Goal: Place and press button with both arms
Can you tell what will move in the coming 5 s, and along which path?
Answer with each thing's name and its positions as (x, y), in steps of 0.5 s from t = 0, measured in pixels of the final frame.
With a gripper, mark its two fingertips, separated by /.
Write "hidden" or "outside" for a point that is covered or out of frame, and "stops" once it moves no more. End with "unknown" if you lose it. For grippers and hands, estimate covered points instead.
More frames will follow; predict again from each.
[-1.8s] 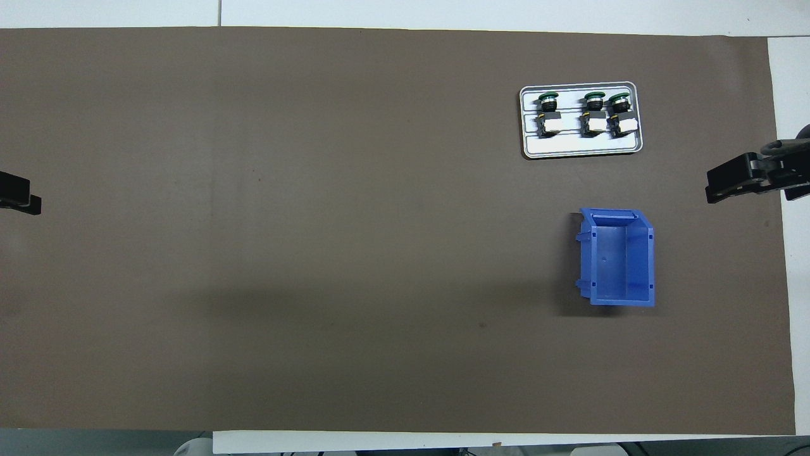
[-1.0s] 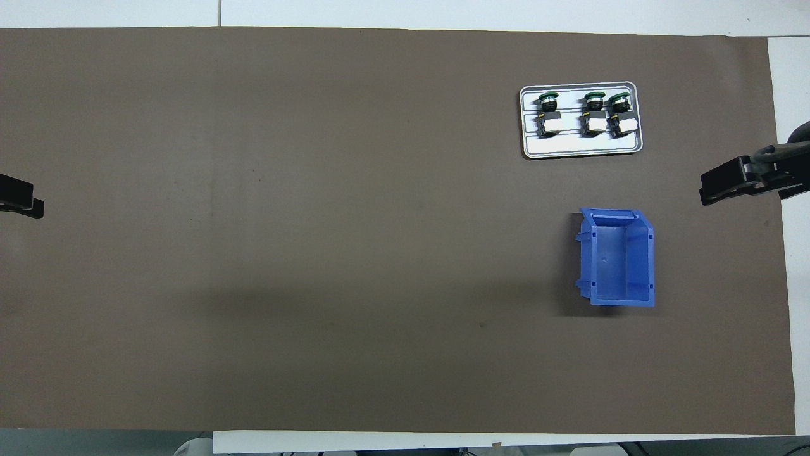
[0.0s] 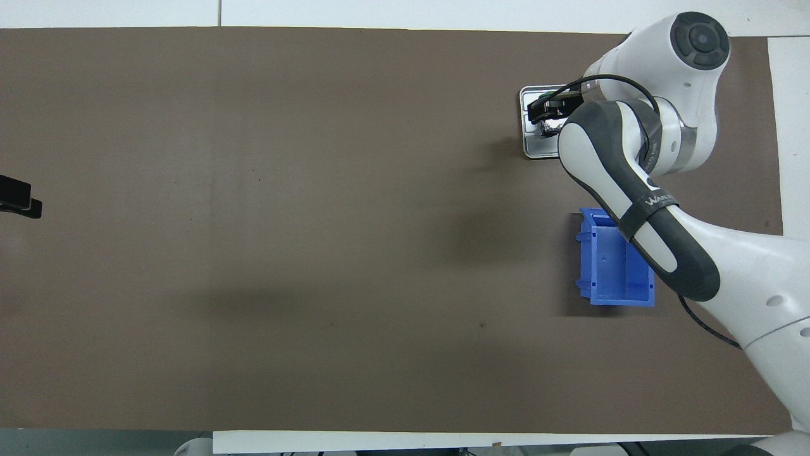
green push button: (549, 115) (549, 115) (552, 114) (554, 113) hidden hidden hidden hidden (375, 224) stops
robot's right gripper: (578, 117)/(535, 120) (570, 118)/(531, 120) (565, 121)/(541, 124) (560, 120)/(541, 123) (462, 166)/(441, 162) (385, 221)/(370, 207) (371, 226)/(368, 207) (371, 238)/(368, 212) (414, 194)/(410, 142) (556, 180)/(530, 122) (696, 190)/(638, 144)

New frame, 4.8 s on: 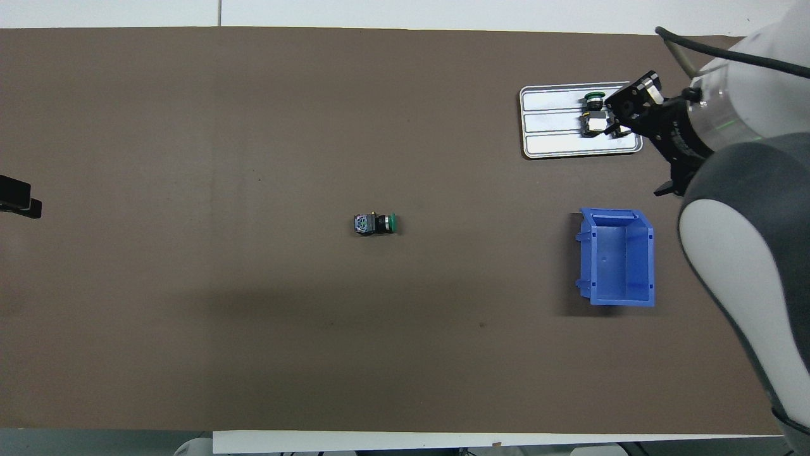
robot's left gripper: (30, 210)/outside (37, 211)/outside (80, 208)/(6, 218) (176, 200)/(114, 234) (268, 190)/(224, 233) (335, 195)/(309, 241) (365, 201)/(351, 246) (376, 203)/(371, 246) (377, 201)/(374, 241) (378, 205)/(376, 234) (383, 208)/(381, 233)
robot's right gripper: (656, 187)/(611, 132) (755, 190)/(682, 171) (775, 188)/(703, 190) stops

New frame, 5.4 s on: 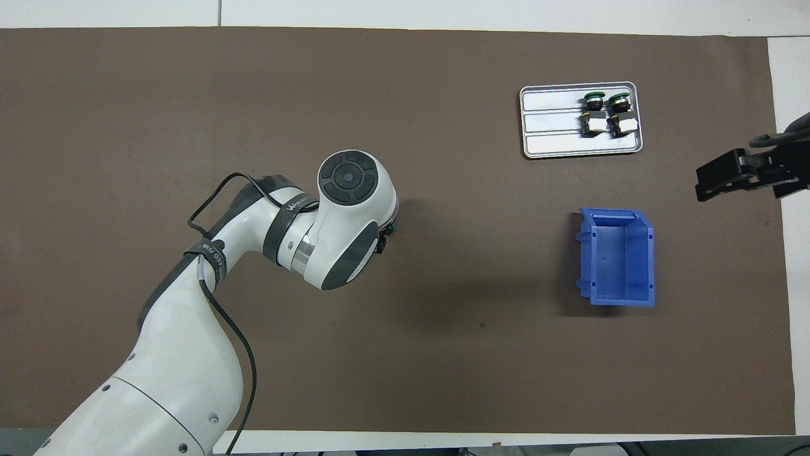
green push button: (375, 224) (377, 224) (371, 214) (361, 196) (364, 183) (367, 169) (358, 163) (355, 168) (356, 173) (357, 178) (357, 183)
robot's left gripper: (383, 212)/(382, 229) (383, 212)/(382, 227) (379, 201)/(377, 216) (363, 186)/(361, 203) (372, 175)/(370, 192) (368, 157)/(369, 174) (364, 153)/(366, 170) (353, 152)/(357, 169) (363, 169)/(366, 186) stops

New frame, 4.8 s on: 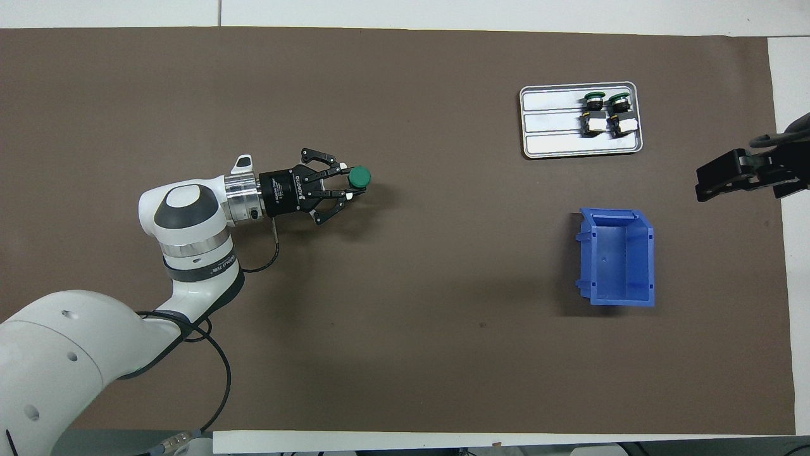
robot's left gripper: (357, 168)/(361, 184) (354, 173)/(358, 189) (356, 178)/(359, 194) (350, 172)/(357, 199) (341, 160)/(351, 198) (342, 158)/(352, 199) (333, 157)/(338, 201) (329, 166)/(326, 213) (323, 159)/(311, 207) (336, 161)/(321, 188) (343, 170)/(338, 174)

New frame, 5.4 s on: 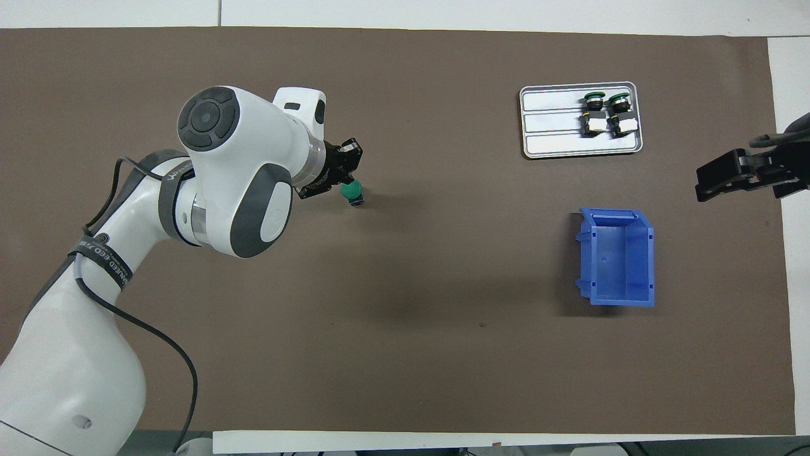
robot's left gripper: (348, 175)/(345, 177) (350, 177)/(347, 179) (352, 177)/(350, 179) (351, 179)/(349, 180) (338, 163)/(324, 174) (268, 137)/(225, 167) (158, 153)/(104, 173) (77, 179)/(14, 199) (63, 201)/outside stops
robot's right gripper: (774, 190)/(701, 194) (774, 190)/(701, 194) (774, 190)/(701, 194) (774, 190)/(701, 194) (774, 191)/(701, 194) (774, 191)/(701, 194) (774, 191)/(701, 194) (774, 191)/(701, 194) (760, 182)/(689, 189) (541, 174)/(475, 177) (363, 195)/(308, 196)

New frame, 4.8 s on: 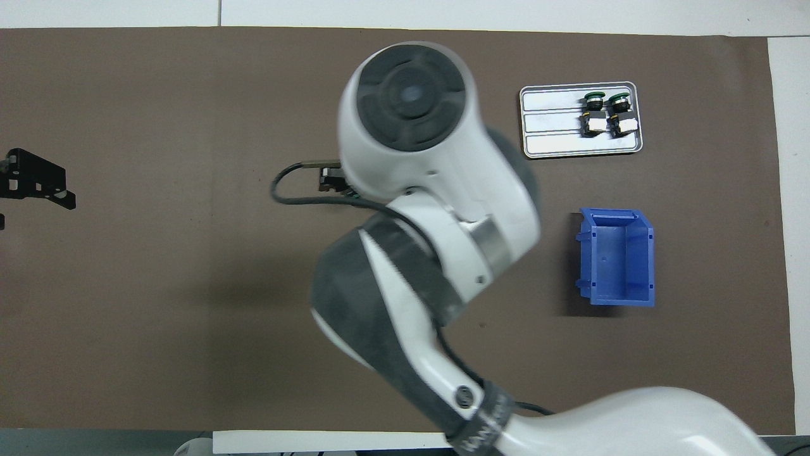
green push button: hidden hidden hidden hidden hidden hidden hidden hidden (635, 217) (625, 231) (624, 236)
robot's left gripper: (66, 202)/outside (66, 201)/outside (66, 200)/outside (60, 201)/outside (48, 202)/outside stops
robot's right gripper: (415, 187)/(354, 186) (369, 182)/(319, 187) (378, 195)/(333, 201) (369, 196)/(343, 200) (404, 161)/(389, 163) (533, 136)/(517, 139) (566, 141)/(550, 144) (621, 192)/(604, 193) (639, 232)/(623, 233) (626, 247)/(611, 248) (628, 249)/(606, 251)

